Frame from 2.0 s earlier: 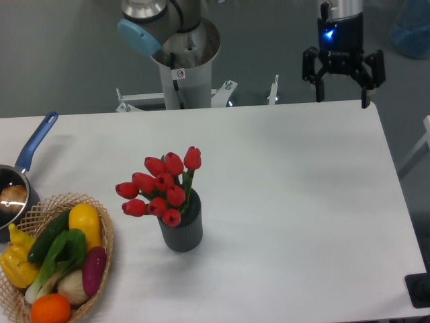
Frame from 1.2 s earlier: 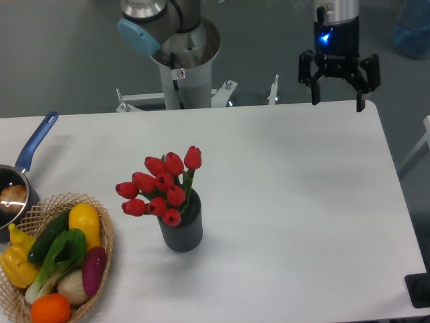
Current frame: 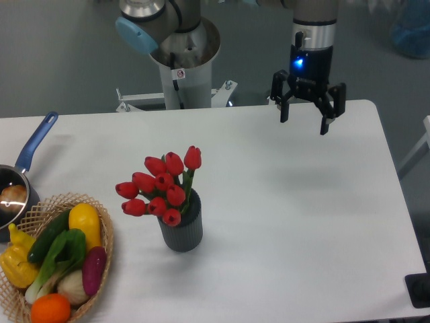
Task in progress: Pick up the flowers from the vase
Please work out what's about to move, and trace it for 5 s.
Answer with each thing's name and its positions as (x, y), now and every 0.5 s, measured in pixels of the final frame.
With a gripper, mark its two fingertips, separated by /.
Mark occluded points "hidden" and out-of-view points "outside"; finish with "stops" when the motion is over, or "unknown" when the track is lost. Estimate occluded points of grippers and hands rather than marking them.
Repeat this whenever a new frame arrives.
gripper: (324, 132)/(287, 121) (303, 143)/(268, 130) (281, 159)/(247, 142) (244, 187)/(213, 164) (232, 190)/(202, 165) (205, 192)/(176, 164) (200, 200)/(172, 171) (198, 205)/(171, 176) (195, 211)/(169, 181) (190, 214)/(165, 183) (186, 214)/(161, 182)

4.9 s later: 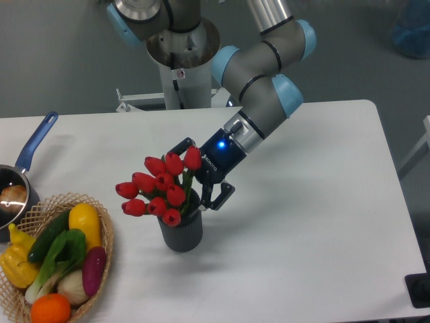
red tulip bouquet: (165, 190) (165, 190) (164, 190) (163, 188) (162, 187) (165, 181) (164, 170) (160, 158) (162, 147) (167, 135) (186, 117)
gripper: (188, 213)/(163, 182) (184, 214)/(161, 185) (181, 212)/(162, 188) (177, 210)/(161, 190) (178, 209)/(163, 190) (179, 205)/(163, 187) (180, 195)/(163, 175) (172, 185)/(155, 165) (173, 175)/(154, 155) (178, 162)/(159, 141) (198, 143)/(177, 120)

